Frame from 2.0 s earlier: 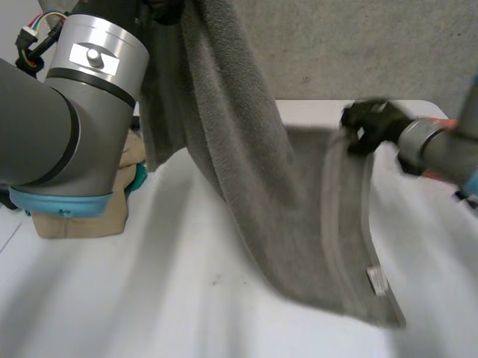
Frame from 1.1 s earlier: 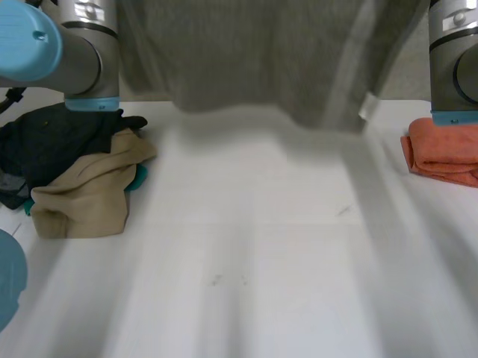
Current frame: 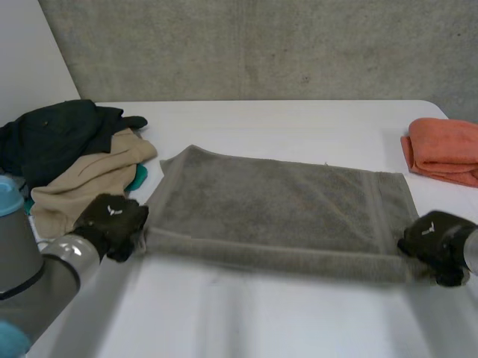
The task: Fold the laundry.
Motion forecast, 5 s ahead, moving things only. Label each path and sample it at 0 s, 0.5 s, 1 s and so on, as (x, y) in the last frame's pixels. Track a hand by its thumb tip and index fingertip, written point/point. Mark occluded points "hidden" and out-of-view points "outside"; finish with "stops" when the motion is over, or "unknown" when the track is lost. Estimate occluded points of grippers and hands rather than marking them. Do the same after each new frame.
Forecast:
gray towel: (284, 215) (284, 102) (269, 166) (290, 213) (299, 223) (298, 223) (298, 224) (299, 220) (300, 206) (286, 160) (274, 91)
left robot hand: (137, 240)/(146, 225) (142, 59)/(146, 37) (166, 185)/(173, 167) (153, 236)/(161, 221) (149, 236)/(163, 202) (155, 257)/(172, 196) (182, 285)/(190, 231) (157, 254)/(160, 231) (131, 191)/(136, 177) (132, 114)/(140, 102) (142, 83)/(147, 68)
right robot hand: (422, 267)/(403, 248) (440, 59)/(433, 39) (382, 186)/(371, 168) (436, 251)/(419, 231) (441, 236)/(422, 216) (431, 235)/(411, 215) (425, 241)/(405, 222) (430, 231)/(411, 212) (451, 179)/(434, 161) (440, 116)/(426, 103) (415, 77)/(408, 64)

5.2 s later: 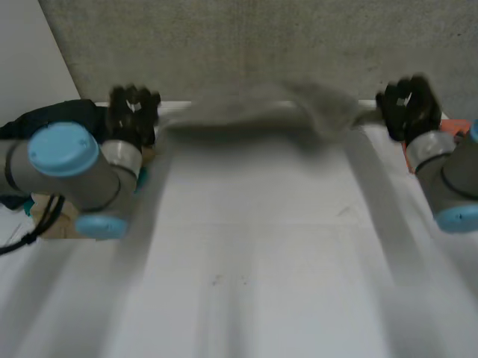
gray towel: (273, 110) (282, 233) (283, 212) (283, 206) (292, 209) (321, 215) (277, 213) (275, 221) (254, 216) (249, 225) (240, 232)
left robot hand: (153, 134)/(159, 113) (114, 277)/(128, 258) (147, 204)/(155, 186) (156, 191)/(167, 148) (153, 215)/(167, 152) (151, 209)/(165, 145) (149, 207)/(161, 139) (164, 211)/(179, 143) (161, 213)/(178, 142) (201, 242)/(215, 175) (214, 268)/(222, 204)
right robot hand: (387, 125)/(379, 107) (457, 260)/(438, 241) (415, 197)/(403, 179) (415, 198)/(398, 156) (437, 240)/(420, 195) (427, 215)/(425, 199) (239, 210)/(227, 188) (293, 214)/(277, 187) (220, 246)/(203, 220) (256, 247)/(237, 202) (279, 254)/(258, 201)

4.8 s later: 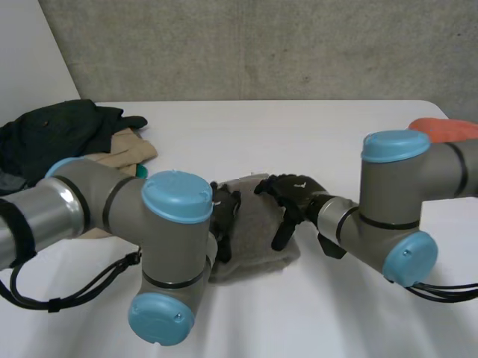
gray towel: (246, 230) (240, 231) (239, 223) (295, 190) (405, 107) (454, 88) (453, 126) (453, 134) stops
dark navy shorts: (60, 145) (60, 145) (60, 145) (60, 145) (60, 145) (60, 145) (60, 145) (59, 144) (76, 139) (164, 137) (239, 200)
left robot hand: (225, 260)/(237, 195) (234, 228)/(268, 156) (245, 205)/(299, 130) (242, 206)/(295, 132) (241, 204)/(293, 129) (239, 203)/(291, 125) (237, 201)/(289, 120) (151, 170)/(181, 111) (78, 146)/(86, 123) (193, 115)/(208, 87) (205, 196)/(239, 138)
right robot hand: (277, 247)/(257, 191) (269, 272)/(242, 210) (255, 265)/(228, 213) (302, 208)/(286, 174) (418, 119)/(410, 95) outside outside outside (329, 223)/(299, 158) (352, 212)/(328, 145) (369, 216)/(350, 151)

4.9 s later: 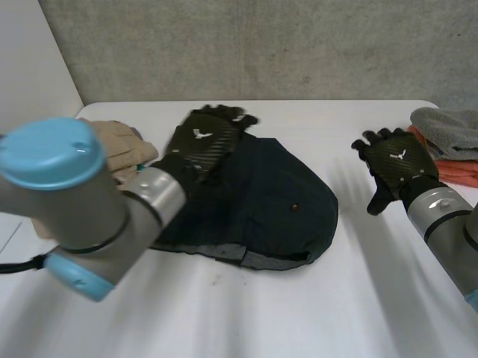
dark navy shorts: (239, 200) (239, 200) (187, 170) (269, 179) (269, 213) (272, 211) (279, 209) (282, 209) (283, 207) (289, 198) (294, 190)
left robot hand: (218, 185)/(257, 121) (151, 239)/(169, 205) (101, 82)/(105, 63) (353, 164)/(376, 95) (252, 168)/(288, 96) (183, 224)/(210, 181) (207, 249)/(229, 214) (247, 254)/(266, 203) (182, 222)/(203, 168) (197, 232)/(206, 178) (213, 241)/(208, 187)
right robot hand: (372, 211)/(355, 145) (356, 238)/(331, 172) (358, 236)/(334, 170) (396, 213)/(382, 147) (389, 224)/(373, 167) (363, 223)/(349, 185) (357, 167)/(345, 138) (339, 181)/(321, 131) (318, 272)/(303, 219) (312, 210)/(296, 168) (305, 147)/(289, 116)

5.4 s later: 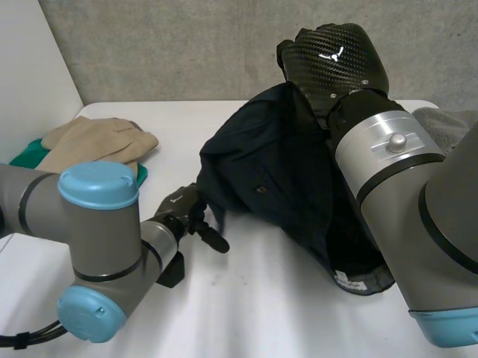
dark navy shorts: (299, 183) (295, 198) (282, 192) (279, 117) (267, 151) (251, 213) (249, 243) (248, 243) (242, 243) (242, 241) (253, 249)
left robot hand: (226, 249)/(211, 195) (179, 183)/(180, 159) (162, 149)/(169, 130) (158, 87)/(167, 67) (169, 181)/(182, 160) (163, 253)/(186, 214) (170, 205)/(199, 145) (189, 183)/(203, 157) (170, 195)/(178, 169) (142, 328)/(172, 266) (147, 327)/(171, 286)
right robot hand: (300, 97)/(284, 75) (314, 123)/(299, 101) (341, 118)/(328, 95) (354, 60)/(344, 40) (334, 140)/(321, 118) (343, 243)/(326, 221) (357, 280)/(338, 257) (354, 281)/(336, 258) (351, 281)/(333, 257) (353, 268)/(336, 243) (364, 281)/(347, 255)

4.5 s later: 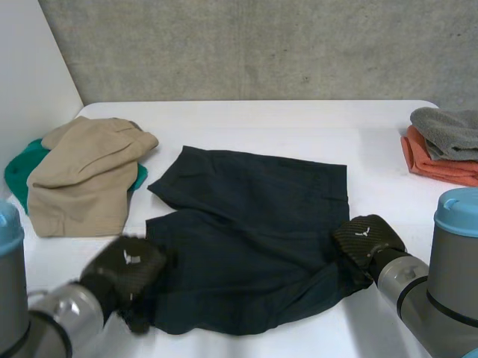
dark navy shorts: (242, 241) (253, 249) (272, 219) (279, 200) (278, 201) (281, 201) (279, 200) (264, 200) (251, 200) (246, 202) (240, 204)
left robot hand: (142, 328)/(172, 266) (147, 327)/(171, 286) (184, 222)/(199, 198) (205, 148)/(214, 117) (193, 169)/(207, 114) (183, 213)/(205, 151) (177, 201)/(195, 136) (164, 174)/(177, 102) (160, 156)/(169, 83) (184, 179)/(196, 127) (209, 203)/(223, 170)
right robot hand: (353, 268)/(336, 243) (364, 281)/(347, 255) (368, 223)/(355, 202) (365, 174)/(358, 141) (365, 204)/(357, 148) (372, 238)/(360, 191) (365, 197)/(353, 158) (307, 172)/(292, 110) (262, 157)/(246, 81) (272, 183)/(258, 126) (282, 209)/(270, 172)

